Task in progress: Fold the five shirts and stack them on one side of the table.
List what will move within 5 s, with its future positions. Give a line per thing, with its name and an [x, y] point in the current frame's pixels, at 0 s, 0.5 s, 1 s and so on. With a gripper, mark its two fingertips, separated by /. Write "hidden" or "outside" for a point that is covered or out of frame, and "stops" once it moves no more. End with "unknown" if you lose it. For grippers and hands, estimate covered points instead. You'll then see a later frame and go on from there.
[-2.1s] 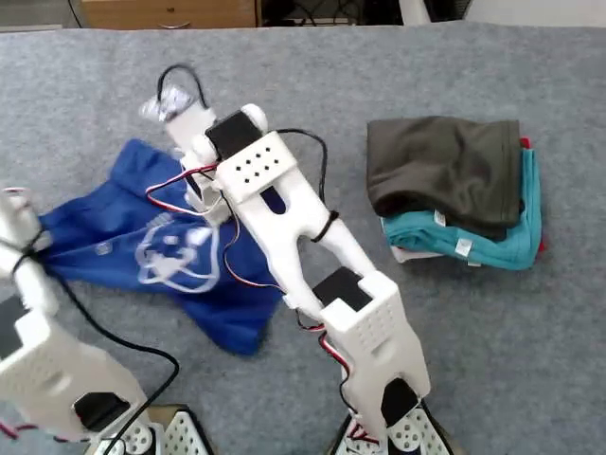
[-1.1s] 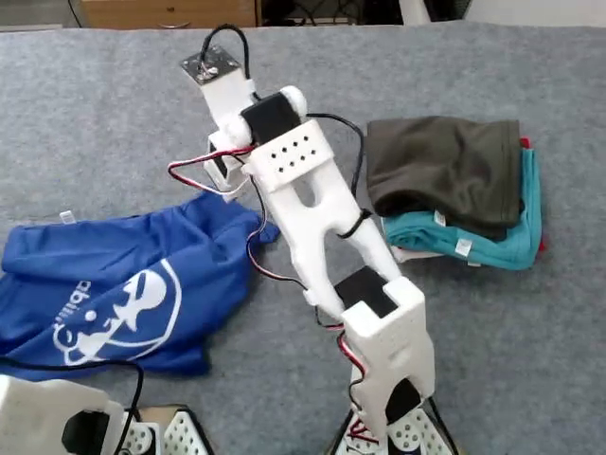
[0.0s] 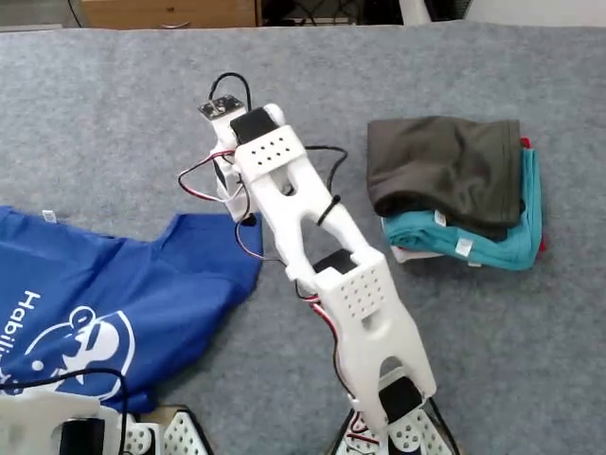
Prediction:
left gripper: outside outside outside [0, 233]/[10, 212] [2, 229]/[19, 201] [6, 234]/[25, 208] [8, 235]/[26, 212] [10, 232]/[23, 215] [11, 229]/[20, 218] [11, 228]/[17, 221] [11, 228]/[16, 222]
right gripper: [249, 225]/[272, 212] [227, 247]/[251, 232] [232, 243]/[256, 228] [237, 246]/[259, 232] [237, 244]/[259, 231] [237, 238]/[257, 227] [238, 236]/[254, 227] [238, 237]/[251, 229] stops

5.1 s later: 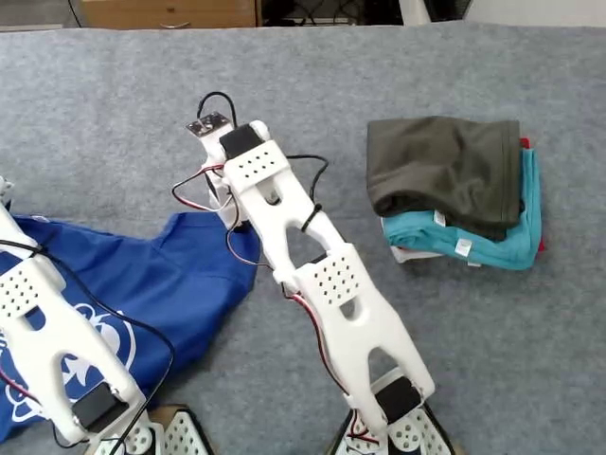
blue T-shirt: [91, 309] [93, 287] [123, 200] [170, 188] [197, 249] [187, 252] [169, 240] [150, 227] [148, 234] [146, 239] [144, 242]
left gripper: [11, 228]/[16, 222] outside outside outside outside outside outside [4, 220]/[9, 212] [13, 272]/[19, 265] [16, 301]/[22, 295] [26, 304]/[33, 297]
right gripper: [241, 232]/[248, 227] [242, 183]/[249, 179] [226, 46]/[236, 43] [237, 2]/[252, 0] [296, 7]/[315, 2] [284, 40]/[301, 35] [255, 81]/[267, 76] [225, 121]/[233, 118] [220, 200]/[228, 195] [250, 260]/[258, 255] [265, 276]/[273, 270]

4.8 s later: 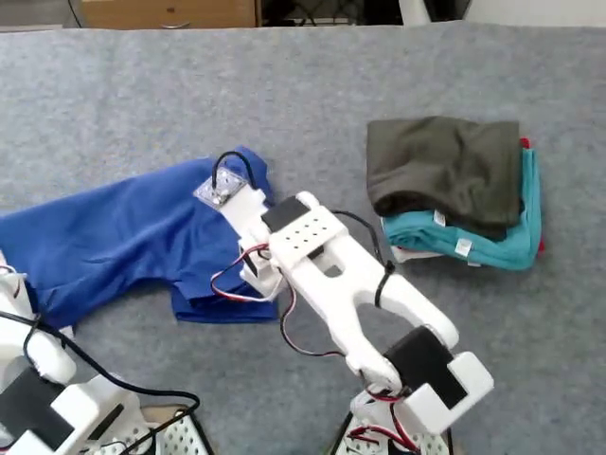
blue T-shirt: [144, 243] [144, 242] [145, 241] [142, 240] [135, 241] [134, 241] stops
left gripper: [29, 313]/[36, 305] [22, 292]/[29, 284] [14, 271]/[22, 263] [6, 254]/[13, 246] [0, 263]/[9, 252] outside outside outside outside outside outside
right gripper: [267, 293]/[275, 287] [262, 250]/[272, 244] [257, 208]/[269, 201] [252, 178]/[268, 171] [206, 184]/[225, 171] [186, 307]/[201, 289] [181, 314]/[197, 294] [177, 313]/[190, 298] [177, 320]/[185, 309] [187, 320]/[194, 311] [198, 321]/[203, 313]

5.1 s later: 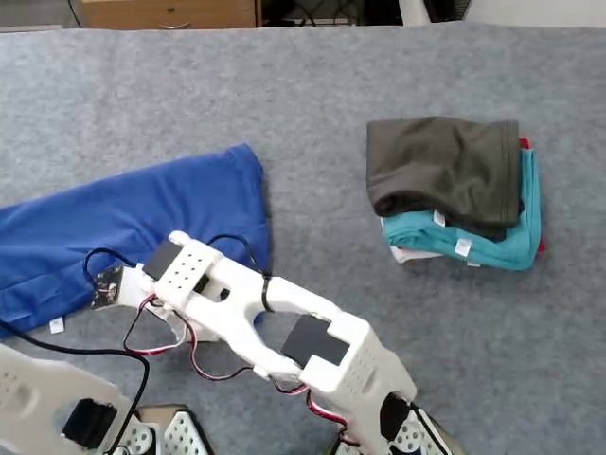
blue T-shirt: [130, 240] [124, 237] [118, 235] [113, 233] [113, 232] [113, 232] [112, 232] stops
right gripper: [200, 321]/[205, 314] [188, 289]/[193, 282] [177, 257]/[182, 250] [167, 230]/[174, 222] [169, 222]/[180, 206] [187, 219]/[194, 198] [198, 210]/[204, 188] [204, 198]/[210, 175] [209, 185]/[216, 163] [210, 180]/[217, 157] [216, 174]/[223, 151]

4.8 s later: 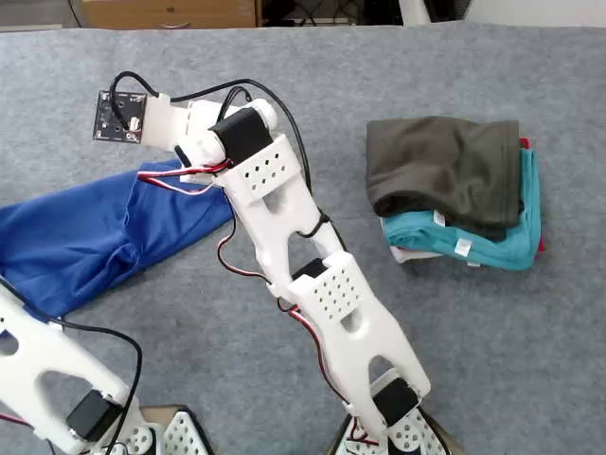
blue T-shirt: [110, 232] [104, 233] [92, 227] [131, 208] [126, 213] [130, 217] [124, 219] [118, 222] [114, 224] stops
left gripper: outside outside outside [144, 167]/[153, 165] [68, 173]/[112, 153] [64, 215]/[76, 205] outside outside outside outside outside
right gripper: [210, 180]/[217, 157] [223, 166]/[232, 142] [319, 110]/[335, 91] [407, 97]/[426, 78] [392, 99]/[411, 80] [229, 146]/[245, 128] [201, 187]/[214, 171] [172, 229]/[182, 215] [155, 252]/[163, 239] [185, 205]/[193, 190] [148, 227]/[156, 213]

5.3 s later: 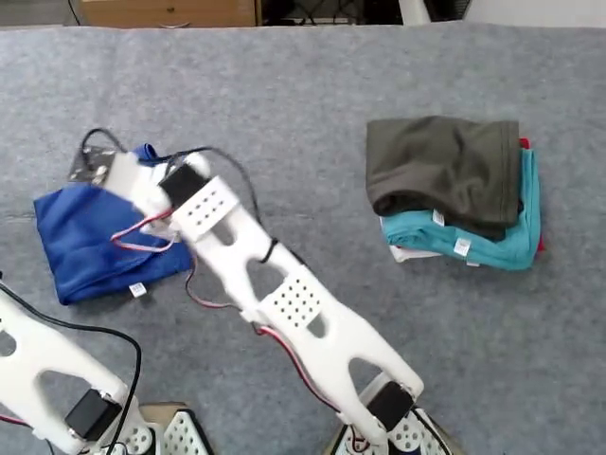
blue T-shirt: [114, 226] [115, 226] [115, 225] [116, 224] [148, 192] [267, 150] [415, 130] [440, 166] [445, 168] [450, 167] [454, 167]
left gripper: outside outside outside outside outside outside outside outside [45, 205]/[68, 191] [94, 244]/[116, 237] [133, 276]/[153, 274]
right gripper: [175, 233]/[184, 219] [212, 216]/[226, 200] [190, 215]/[202, 204] [169, 215]/[177, 207] [183, 177]/[191, 173] [297, 129]/[305, 127] [452, 106]/[461, 107] [498, 172]/[506, 175] [499, 175]/[519, 184] [420, 220]/[440, 221] [356, 256]/[377, 251]

